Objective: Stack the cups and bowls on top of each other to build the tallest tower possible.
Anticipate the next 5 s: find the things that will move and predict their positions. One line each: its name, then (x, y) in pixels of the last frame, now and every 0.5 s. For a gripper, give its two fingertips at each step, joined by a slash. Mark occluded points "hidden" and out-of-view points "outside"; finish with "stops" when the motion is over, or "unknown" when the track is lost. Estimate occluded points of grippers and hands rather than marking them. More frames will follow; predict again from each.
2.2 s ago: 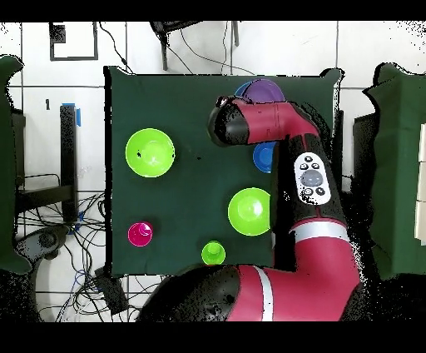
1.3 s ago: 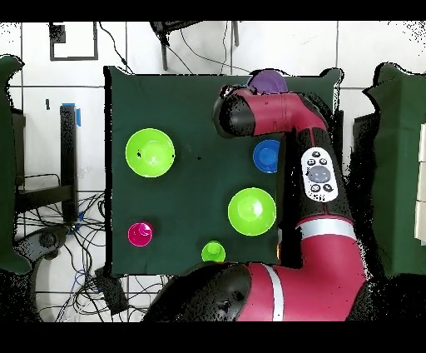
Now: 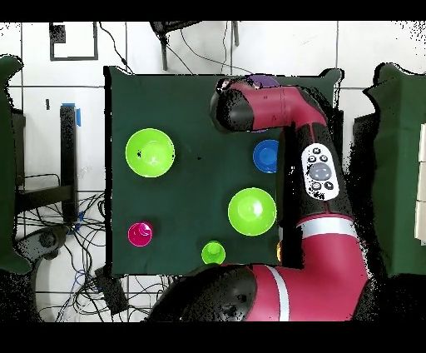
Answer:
small blue bowl: (270, 156) (270, 156) (270, 156) (270, 156) hidden (270, 156) (270, 156) (270, 156) (270, 156) (268, 159) (266, 165)
gripper: (234, 80)/(248, 82) (229, 91)/(243, 93) (230, 98)/(244, 99) (238, 115)/(252, 116) (251, 135)/(264, 136) (255, 141)/(268, 142) (251, 149)/(263, 150) (250, 154)/(263, 155) (249, 159)/(261, 160) (247, 164)/(259, 164) (247, 165)/(259, 165)

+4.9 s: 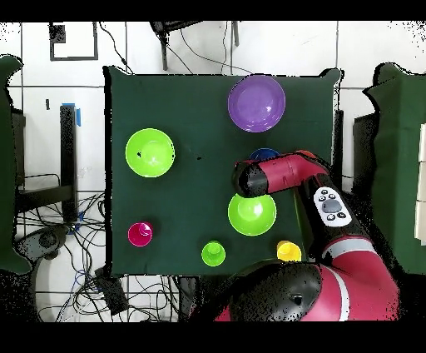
small blue bowl: (265, 164) (271, 168) (274, 165) (276, 159) (269, 151) (263, 146) (261, 143) hidden hidden hidden hidden
gripper: (247, 165)/(259, 165) (256, 163)/(259, 163) (260, 159)/(261, 159) (261, 156)/(261, 156) (254, 146)/(254, 146) (251, 143)/(251, 143) (249, 141)/(249, 141) (251, 138)/(251, 138) (249, 135)/(249, 135) (252, 123)/(252, 123) (255, 110)/(255, 110)

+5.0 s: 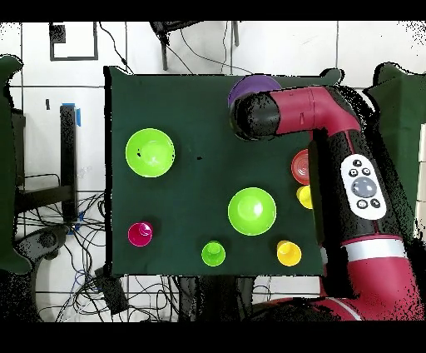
gripper: (255, 110)/(255, 110) (251, 103)/(251, 103) (243, 103)/(243, 103) (238, 107)/(238, 107) (238, 109)/(238, 109) (239, 108)/(239, 108) (239, 108)/(239, 108) (243, 107)/(243, 107) (250, 106)/(250, 106) stops

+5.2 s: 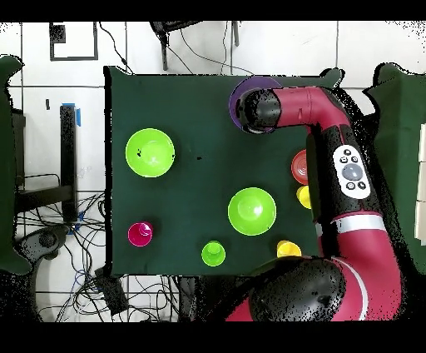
gripper: (253, 107)/(253, 107) (254, 108)/(254, 108) (253, 108)/(253, 108) (249, 113)/(249, 113) (240, 118)/(254, 117) (240, 120)/(253, 119) (240, 122)/(253, 121) (240, 122)/(253, 121) (233, 121)/(246, 119) (227, 120)/(240, 117) (227, 122)/(240, 120)

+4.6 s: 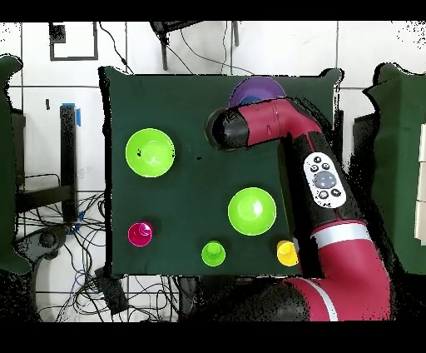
large purple bowl: (258, 105) (258, 105) (258, 105) (258, 105) (258, 104) (262, 103) (263, 104) (263, 104) (263, 104) (265, 103) (267, 101)
small blue bowl: (251, 110) (251, 110) (251, 110) (251, 110) (252, 111) (255, 113) (256, 113) (256, 113) (258, 112) (262, 111) (266, 110)
gripper: (227, 120)/(240, 118) (228, 122)/(241, 120) (228, 122)/(241, 120) (229, 119)/(242, 118) (231, 121)/(244, 119) (240, 116)/(240, 116) (240, 114)/(240, 114) (240, 114)/(240, 114) (241, 114)/(241, 114) (245, 113)/(245, 113) (249, 111)/(249, 111)

